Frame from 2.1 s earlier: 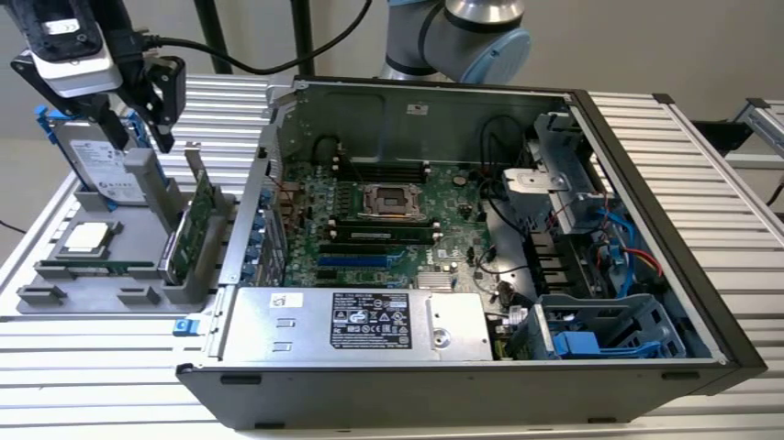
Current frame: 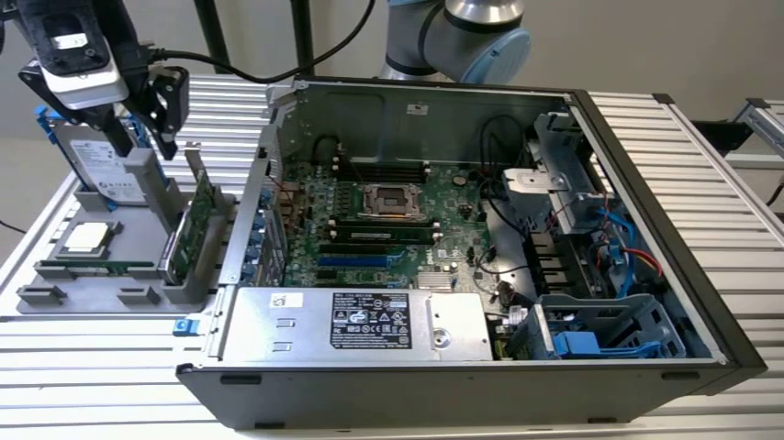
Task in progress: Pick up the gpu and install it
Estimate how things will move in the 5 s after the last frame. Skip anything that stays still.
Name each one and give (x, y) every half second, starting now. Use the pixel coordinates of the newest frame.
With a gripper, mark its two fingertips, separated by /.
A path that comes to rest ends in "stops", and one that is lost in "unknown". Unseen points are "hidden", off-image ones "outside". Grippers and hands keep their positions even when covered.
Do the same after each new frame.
gripper: (183, 149)/(100, 144) (184, 151)/(101, 146) (185, 153)/(102, 148) (186, 157)/(104, 151) (188, 160)/(106, 155) (189, 164)/(107, 159) (190, 168)/(108, 163) (190, 172)/(108, 166) (191, 175)/(109, 170) stops

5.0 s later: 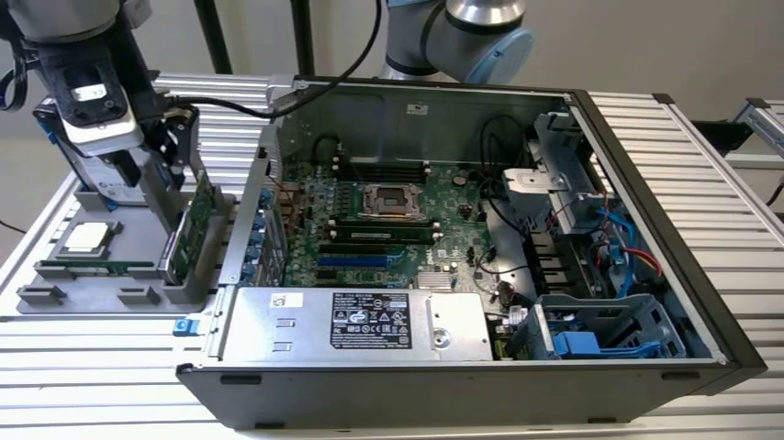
gripper: (191, 181)/(110, 175) (192, 183)/(110, 177) (192, 184)/(110, 178) (192, 185)/(111, 179) (192, 185)/(111, 180) (193, 187)/(112, 181) (193, 188)/(113, 182) (194, 190)/(114, 184) (195, 192)/(115, 186) stops

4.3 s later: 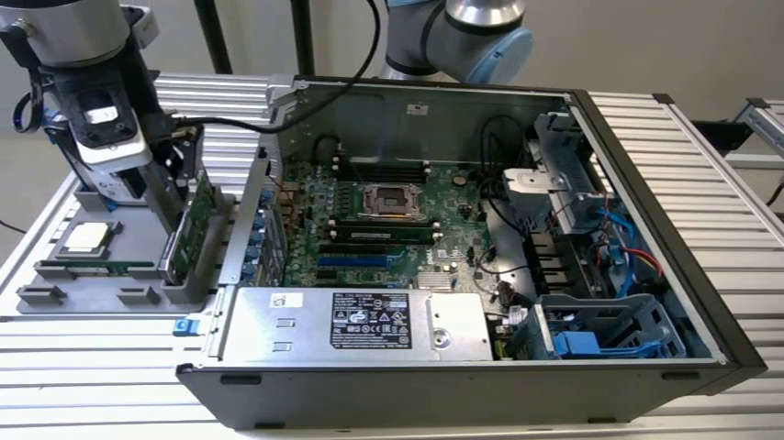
gripper: (195, 193)/(116, 188) (196, 195)/(117, 189) (198, 196)/(119, 191) (199, 198)/(121, 192) (200, 199)/(122, 194) (201, 201)/(123, 195) (202, 202)/(124, 197) stops

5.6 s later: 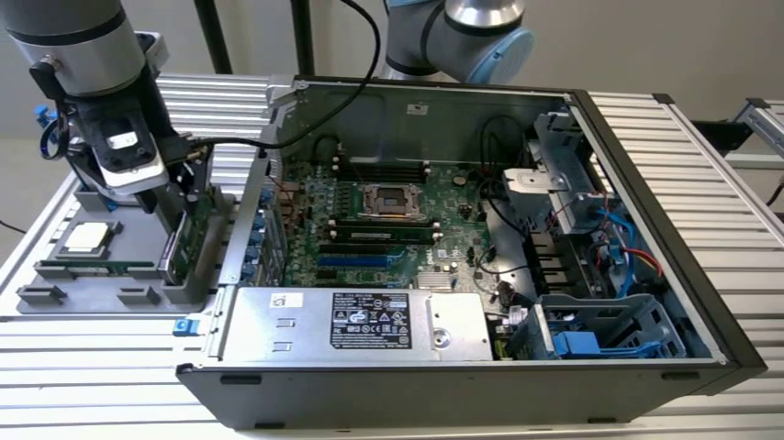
gripper: (205, 207)/(128, 204) (206, 210)/(129, 206) (207, 212)/(131, 209) (208, 215)/(133, 212) (209, 218)/(135, 215) (210, 220)/(136, 217) (211, 222)/(137, 219) (211, 224)/(138, 221) stops

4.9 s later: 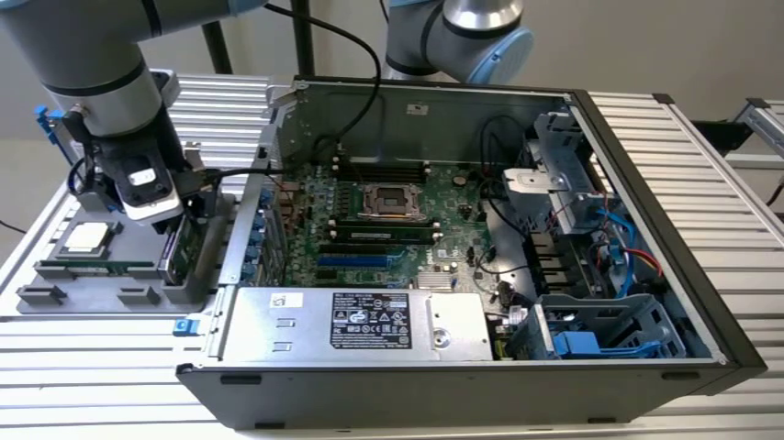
gripper: (213, 229)/(141, 226) (213, 229)/(141, 226) (213, 229)/(141, 226) (181, 234)/(181, 234) stops

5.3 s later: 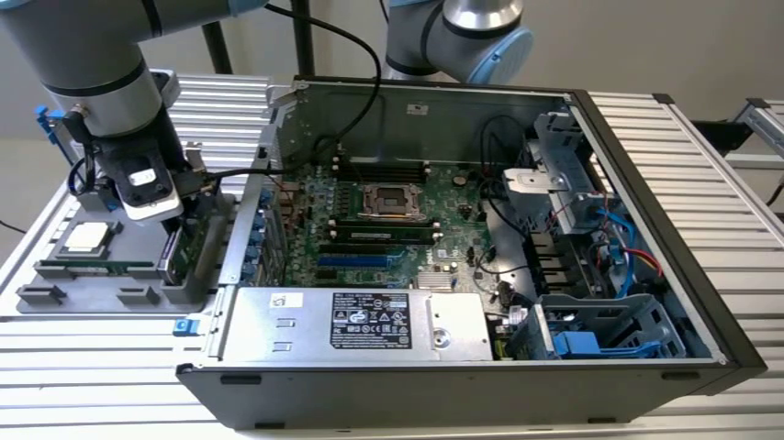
green graphics card: (189, 229) (189, 229) (188, 228) (187, 226) (186, 223) (184, 221) (183, 219) (183, 218) stops
gripper: (181, 234)/(181, 234) (181, 234)/(181, 234) (180, 232)/(180, 232) (179, 230)/(179, 230) (178, 228)/(178, 228) (177, 225)/(177, 225) (176, 223)/(176, 223) (175, 222)/(175, 222) stops

